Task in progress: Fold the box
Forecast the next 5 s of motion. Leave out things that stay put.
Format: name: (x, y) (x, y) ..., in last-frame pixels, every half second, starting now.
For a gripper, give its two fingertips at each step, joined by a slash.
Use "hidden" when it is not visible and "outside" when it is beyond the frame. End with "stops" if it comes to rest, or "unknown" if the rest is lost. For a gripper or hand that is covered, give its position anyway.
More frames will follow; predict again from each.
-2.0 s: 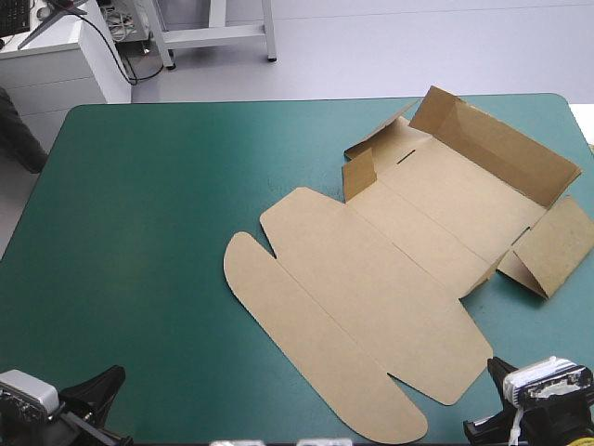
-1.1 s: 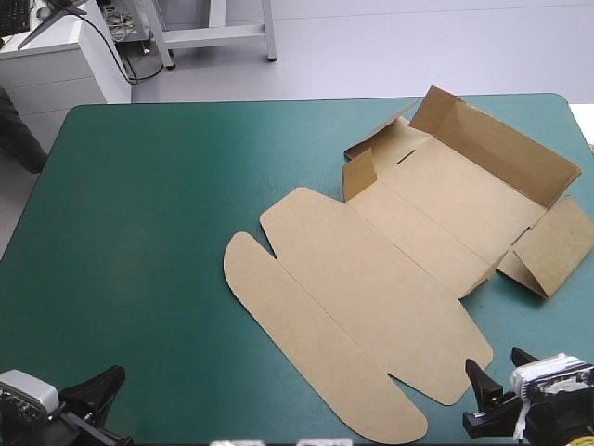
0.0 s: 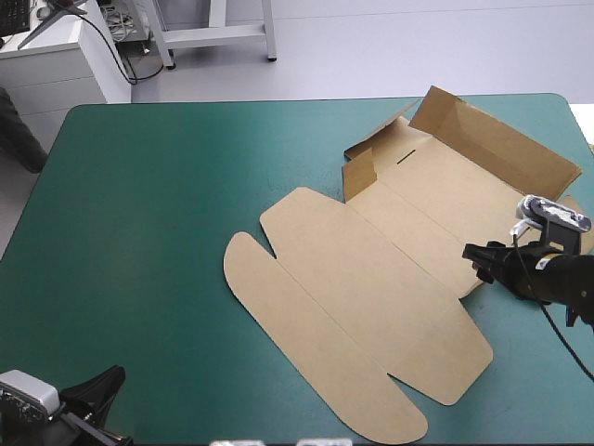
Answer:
brown cardboard box: (404, 258) (404, 258) (404, 258) (390, 250) (336, 230) (292, 296) (303, 295) (287, 311) stops
right gripper: (483, 277)/(523, 291) (472, 270)/(515, 289) (490, 272)/(499, 276) (484, 243)/(492, 246) (407, 178)/(414, 178) (322, 211)/(327, 206) (333, 207)/(337, 203) (304, 225)/(307, 219) (296, 222)/(298, 208) (294, 177)/(299, 151) (346, 143)/(375, 106)

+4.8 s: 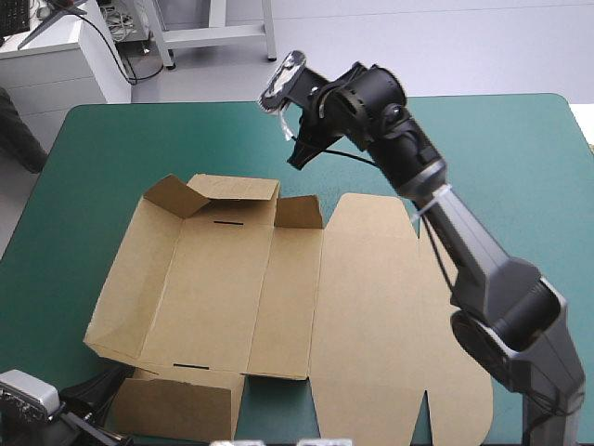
left gripper: (125, 363)/(131, 368) (125, 363)/(131, 368) (125, 363)/(131, 368) (121, 362)/(132, 369) (108, 358)/(135, 372) (106, 342)/(136, 356) (109, 291)/(129, 309) (102, 271)/(120, 285) (110, 292)/(128, 297) (125, 290)/(139, 292) (140, 271)/(146, 274)
right gripper: (306, 144)/(323, 114) (395, 148)/(438, 104) (448, 261)/(470, 239) (483, 350)/(489, 345) (467, 359)/(473, 355) (463, 359)/(469, 354) (460, 362)/(466, 356) stops

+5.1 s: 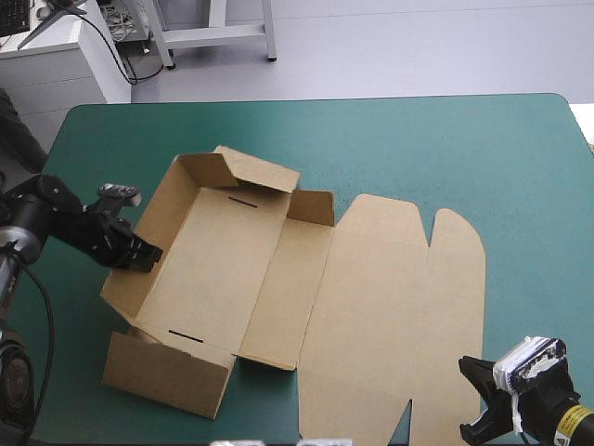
brown cardboard box: (292, 297) (300, 303) (307, 309) (311, 314) (312, 323) stops
left gripper: (144, 265)/(148, 269) (198, 220)/(201, 224) (250, 187)/(251, 192) (272, 198)/(273, 204) (269, 206)/(270, 212) (266, 199)/(267, 204) stops
right gripper: (459, 362)/(465, 357) (459, 362)/(465, 357) (459, 362)/(465, 357) (459, 362)/(464, 357) (459, 362)/(464, 357) (459, 361)/(467, 355) (448, 362)/(485, 340) (476, 300)/(521, 289) (477, 209)/(516, 205) (449, 156)/(462, 157) (422, 165)/(431, 166)

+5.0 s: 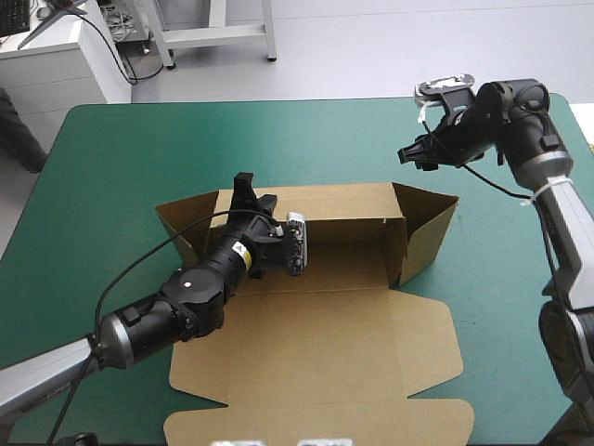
brown cardboard box: (309, 324) (309, 324) (306, 325) (301, 327) (300, 327) (298, 327) (299, 326) (299, 324) (298, 321) stops
right gripper: (420, 166)/(429, 167) (409, 180)/(416, 182) (408, 203)/(415, 205) (414, 226)/(420, 229) (413, 250)/(417, 254) (401, 268)/(404, 273) (393, 270)/(396, 276) (385, 262)/(388, 266) (371, 253)/(375, 255) (357, 245)/(362, 244) (354, 239)/(359, 238)

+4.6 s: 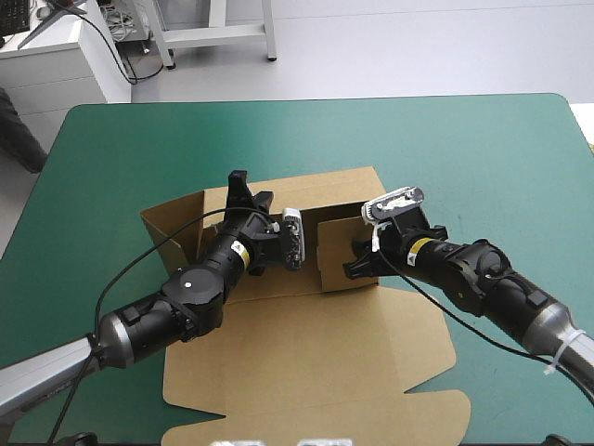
brown cardboard box: (296, 318) (297, 317) (299, 316) (297, 316) (291, 315) (289, 314) (303, 310) (319, 306) (334, 301) (345, 291) (345, 284)
left gripper: (265, 196)/(266, 202) (265, 197)/(266, 202) (264, 197)/(265, 203) (262, 197)/(263, 203) (259, 196)/(260, 202) (290, 208)/(291, 226) (255, 178)/(274, 225) (209, 141)/(248, 219) (163, 127)/(215, 216) (117, 185)/(162, 219) (100, 316)/(135, 332)
right gripper: (354, 243)/(359, 242) (354, 238)/(360, 237) (354, 233)/(360, 232) (355, 230)/(365, 228) (355, 229)/(378, 226) (358, 226)/(366, 225) (373, 219)/(379, 219) (389, 212)/(396, 212) (403, 203)/(410, 203) (406, 188)/(414, 188) (404, 188)/(412, 188)

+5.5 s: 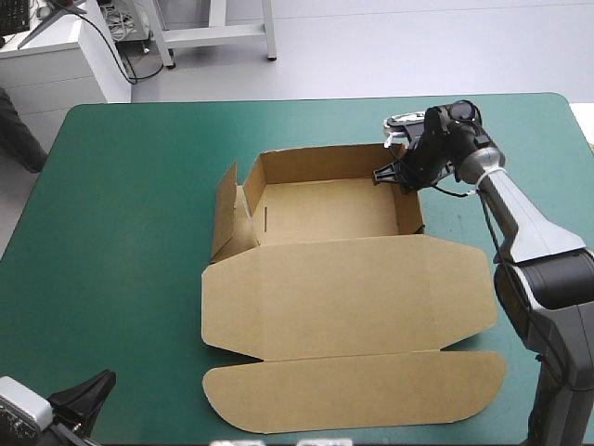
brown cardboard box: (343, 292) (343, 292) (343, 292) (349, 274) (354, 257) (362, 238) (379, 215) stops
left gripper: (109, 371)/(114, 375) (106, 370)/(111, 374) (106, 370)/(111, 374) (106, 370)/(111, 374) (106, 370)/(111, 374) (104, 368)/(115, 375) (96, 361)/(130, 379) (94, 303)/(137, 318) (95, 212)/(140, 217) (117, 190)/(126, 193) (191, 175)/(192, 181)
right gripper: (402, 190)/(413, 190) (402, 141)/(428, 138) (406, 155)/(445, 148) (415, 154)/(443, 149) (423, 153)/(440, 150) (436, 149)/(443, 148) (464, 135)/(472, 134) (473, 131)/(481, 130) stops

